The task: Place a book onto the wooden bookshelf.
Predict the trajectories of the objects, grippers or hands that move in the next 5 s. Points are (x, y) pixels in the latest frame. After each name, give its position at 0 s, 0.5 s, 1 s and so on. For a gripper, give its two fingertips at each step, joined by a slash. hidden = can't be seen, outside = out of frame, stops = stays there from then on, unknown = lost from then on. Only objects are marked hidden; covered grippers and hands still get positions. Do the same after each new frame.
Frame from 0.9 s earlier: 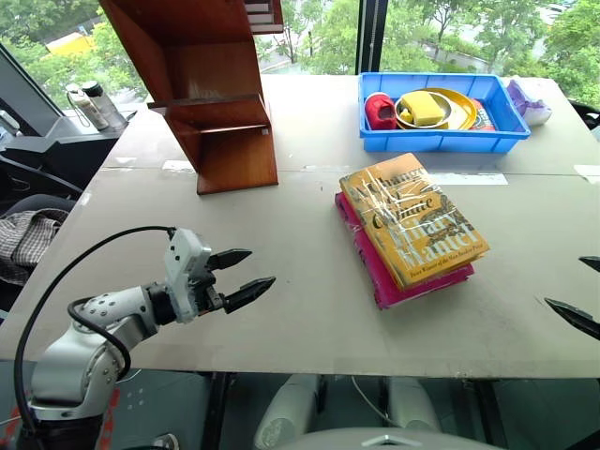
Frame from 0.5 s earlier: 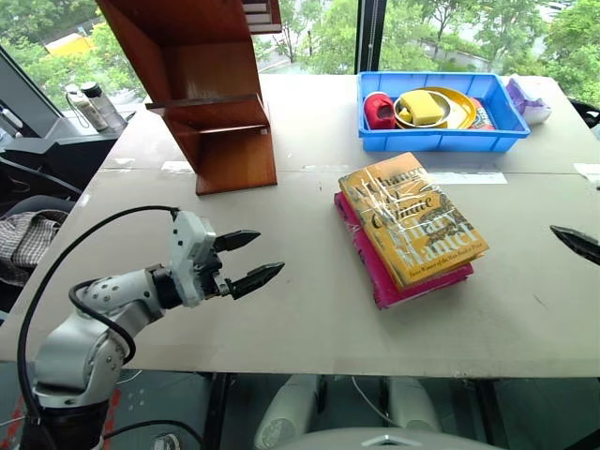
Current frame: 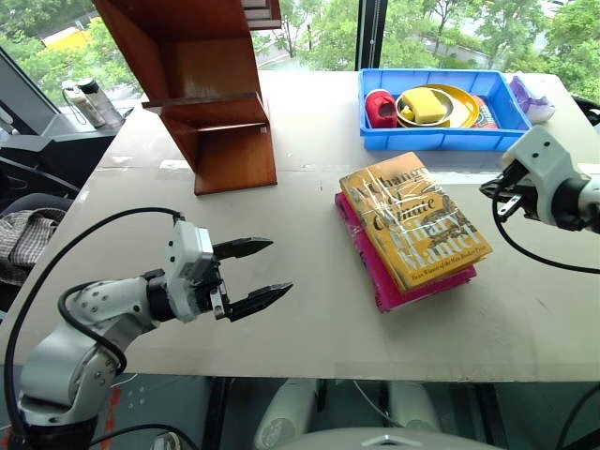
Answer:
orange hardcover book: (412, 219) (403, 223) (394, 227) (383, 229) (385, 229) (388, 229) (355, 118) (328, 28) (203, 55) (176, 87) (173, 88)
left gripper: (274, 242)/(292, 284) (269, 246)/(290, 279) (264, 251)/(287, 275) (290, 251)/(300, 251) (332, 235)/(338, 212) (354, 241)/(361, 230) (320, 144)/(327, 135) (312, 35)/(319, 24) (216, 50)/(222, 34) (202, 74)/(210, 73) (249, 20)/(274, 87)
right gripper: (486, 184)/(479, 189) (477, 187)/(470, 196) (468, 190)/(462, 202) (502, 195)/(486, 236) (520, 228)/(500, 279) (516, 233)/(493, 286) (495, 197)/(474, 245) (510, 135)/(487, 180) (524, 103)/(496, 151) (520, 104)/(492, 155) (514, 109)/(487, 160)

